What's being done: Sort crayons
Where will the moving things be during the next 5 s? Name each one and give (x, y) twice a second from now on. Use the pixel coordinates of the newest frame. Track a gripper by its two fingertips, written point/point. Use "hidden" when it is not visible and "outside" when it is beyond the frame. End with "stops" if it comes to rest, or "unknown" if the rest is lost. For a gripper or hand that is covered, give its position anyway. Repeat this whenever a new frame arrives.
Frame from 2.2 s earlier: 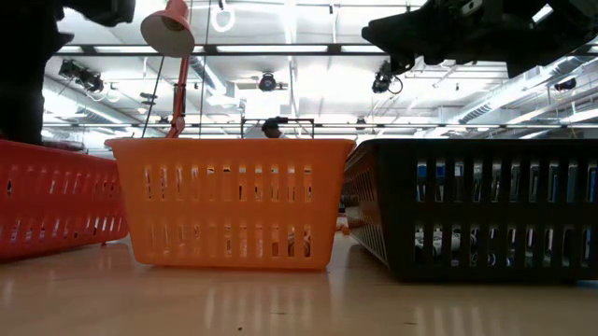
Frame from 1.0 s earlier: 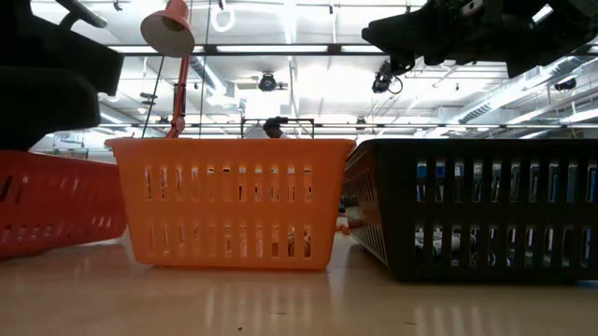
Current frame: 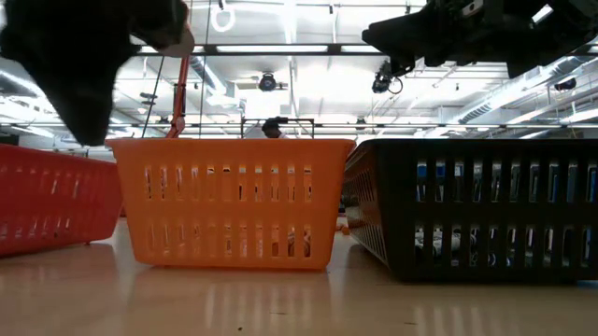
orange plastic basket: (230, 203) (230, 203) (230, 203) (228, 202) (218, 202) (207, 201) stops
robot's left gripper: (89, 144)/(98, 144) (184, 155)/(191, 155) (257, 172)/(261, 169) (265, 198)/(268, 193) (258, 209)/(261, 204) (252, 236)/(256, 235) (248, 239)/(248, 240) (246, 239)/(246, 239) (248, 211)/(248, 211) (244, 144)/(244, 144) (157, 114)/(157, 113)
robot's right gripper: (370, 28)/(365, 33) (370, 34)/(365, 39) (371, 36)/(366, 40) (373, 49)/(368, 53) stops

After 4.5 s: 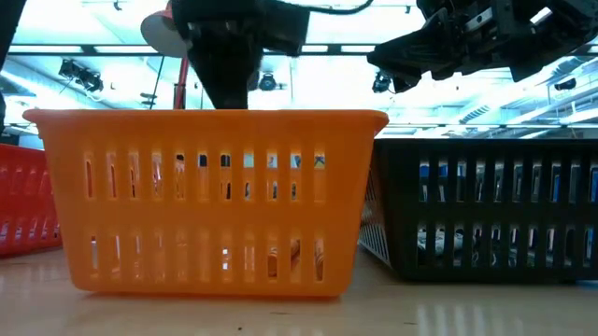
robot's left gripper: (244, 144)/(244, 144) (157, 114)/(157, 113) (56, 97)/(56, 96) (11, 165)/(11, 166) outside/(1, 232) outside/(1, 229) (60, 151)/(63, 148) (173, 145)/(179, 142) (290, 164)/(299, 160) (332, 197)/(341, 196) (330, 235)/(339, 236)
robot's right gripper: (375, 50)/(369, 55) (375, 52)/(370, 57) (375, 49)/(369, 55) (375, 48)/(370, 53) (376, 47)/(370, 52) (376, 47)/(370, 52) (376, 45)/(370, 50) (376, 45)/(370, 51) (376, 49)/(371, 54) (376, 86)/(371, 89) (389, 109)/(385, 111)

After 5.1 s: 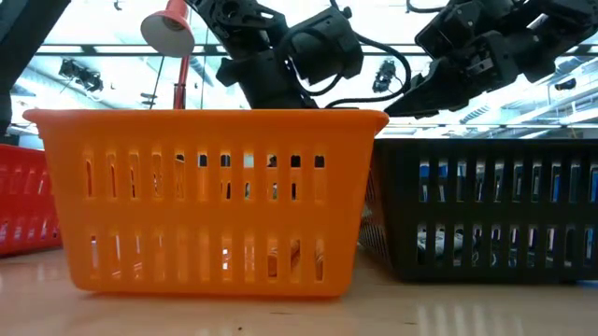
robot's left gripper: (328, 236)/(337, 237) (322, 242)/(323, 242) (308, 217)/(309, 217) (313, 134)/(314, 133) (280, 98)/(286, 91) (253, 152)/(263, 143) (280, 140)/(303, 118) (315, 144)/(332, 133) (345, 145)/(352, 146) (340, 172)/(341, 172) (356, 168)/(357, 169)
robot's right gripper: (390, 108)/(386, 111) (432, 166)/(428, 168) (465, 177)/(462, 179) (456, 167)/(453, 169) (456, 166)/(453, 168) (447, 161)/(443, 162) (443, 156)/(438, 158) (430, 152)/(426, 153) (399, 165)/(398, 164) (392, 170)/(392, 169) (438, 189)/(439, 189)

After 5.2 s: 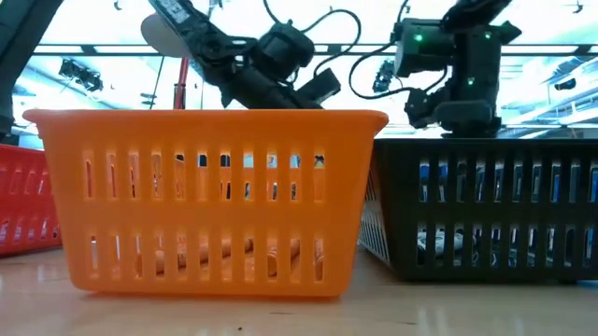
robot's left gripper: (359, 164)/(360, 165) (351, 125)/(351, 122) (339, 138)/(332, 132) (314, 172)/(302, 170) (316, 171)/(303, 171) (312, 181)/(301, 180) (316, 176)/(305, 176) (315, 177)/(304, 177) (315, 177)/(304, 176) (314, 180)/(304, 179) (305, 191)/(298, 192)
robot's right gripper: (462, 189)/(464, 189) (515, 194)/(522, 197) (538, 210)/(551, 212) (551, 233)/(565, 233) (448, 210)/(460, 210) (408, 204)/(421, 205) (418, 213)/(432, 211) (423, 233)/(439, 233) (429, 234)/(434, 234) (394, 192)/(396, 192) (354, 96)/(354, 99)

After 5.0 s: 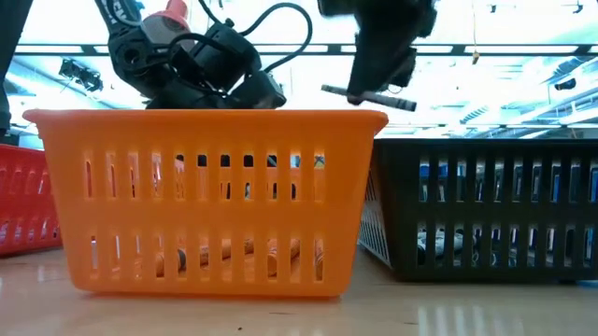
black crayon: (369, 97) (394, 88) hidden hidden (446, 246) stops
robot's left gripper: (305, 191)/(298, 192) (307, 190)/(300, 190) (310, 185)/(304, 185) (312, 182)/(306, 182) (317, 175)/(311, 174) (318, 173)/(312, 172) (318, 173)/(312, 173) (316, 176)/(311, 176) stops
robot's right gripper: (354, 96)/(354, 99) (390, 85)/(386, 87) (406, 162)/(395, 162) (444, 214)/(427, 212) (394, 141)/(381, 139) (419, 193)/(406, 189) (411, 206)/(412, 205) (433, 231)/(441, 231) (415, 217)/(423, 218) (420, 231)/(429, 232) (430, 236)/(438, 236)

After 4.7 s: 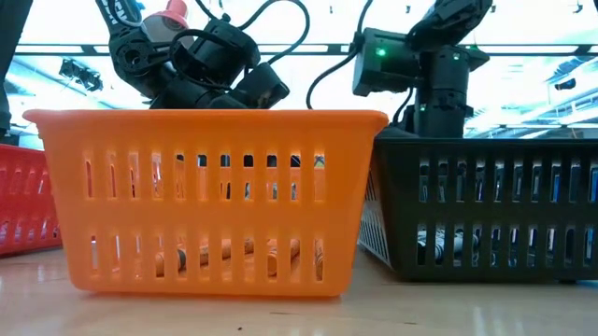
black crayon: hidden hidden hidden hidden hidden (420, 128) (419, 142) (472, 245) stops
robot's left gripper: (315, 178)/(310, 177) (315, 178)/(309, 178) (315, 178)/(309, 178) (315, 178)/(309, 177) (316, 176)/(311, 175) (316, 177)/(313, 177) (317, 177)/(313, 176) (318, 175)/(314, 175) (333, 159)/(333, 156) (333, 157)/(335, 156) (323, 161)/(326, 160)
robot's right gripper: (427, 238)/(437, 238) (435, 230)/(442, 229) (454, 233)/(459, 232) (456, 232)/(457, 232) (442, 203)/(443, 203) (389, 130)/(391, 132) (406, 133)/(404, 134) (411, 144)/(400, 142) (445, 165)/(436, 163) (428, 182)/(423, 177) (389, 159)/(390, 157)

